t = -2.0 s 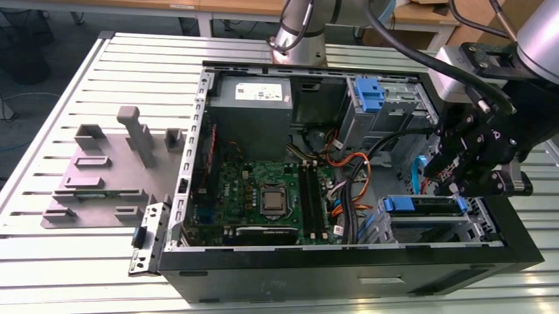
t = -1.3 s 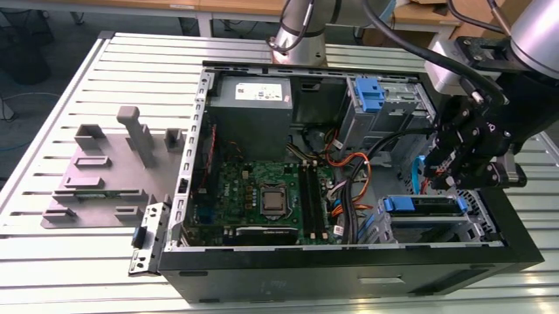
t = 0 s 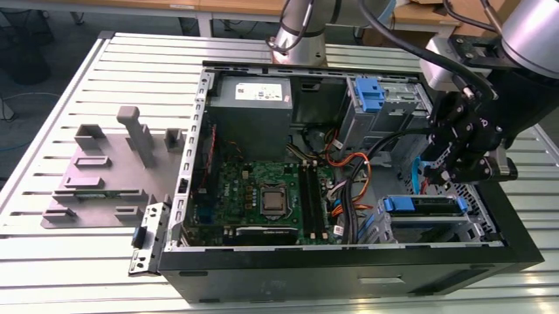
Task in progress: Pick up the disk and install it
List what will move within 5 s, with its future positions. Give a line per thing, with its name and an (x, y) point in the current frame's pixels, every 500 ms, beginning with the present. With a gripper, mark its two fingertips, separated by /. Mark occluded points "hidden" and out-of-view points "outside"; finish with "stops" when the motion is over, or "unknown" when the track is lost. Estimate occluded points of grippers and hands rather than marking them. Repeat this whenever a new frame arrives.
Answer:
black robot gripper: (422, 158)/(429, 181) (422, 160)/(428, 183) (422, 161)/(428, 185) (421, 163)/(427, 186) (421, 165)/(426, 185) (420, 167)/(426, 185) (420, 169)/(425, 184) (420, 171)/(424, 181) stops

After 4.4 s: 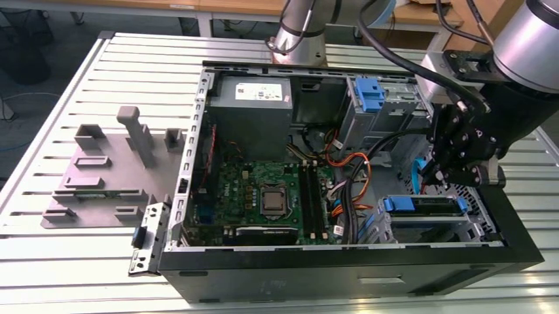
black robot gripper: (420, 173)/(424, 181) (421, 174)/(424, 182) (421, 175)/(425, 183) (422, 176)/(425, 185) (423, 178)/(426, 186) (424, 180)/(428, 188) (425, 182)/(429, 190) (426, 184)/(430, 192) stops

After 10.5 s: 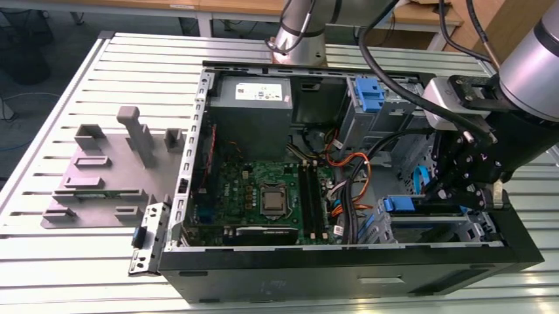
black robot gripper: (422, 192)/(425, 201) (422, 192)/(425, 201) (422, 193)/(425, 201) (421, 193)/(424, 202) (421, 194)/(423, 203) (420, 194)/(423, 203) (420, 193)/(423, 204) (421, 193)/(424, 204) (425, 189)/(429, 201) (430, 183)/(435, 197) (433, 180)/(437, 194)

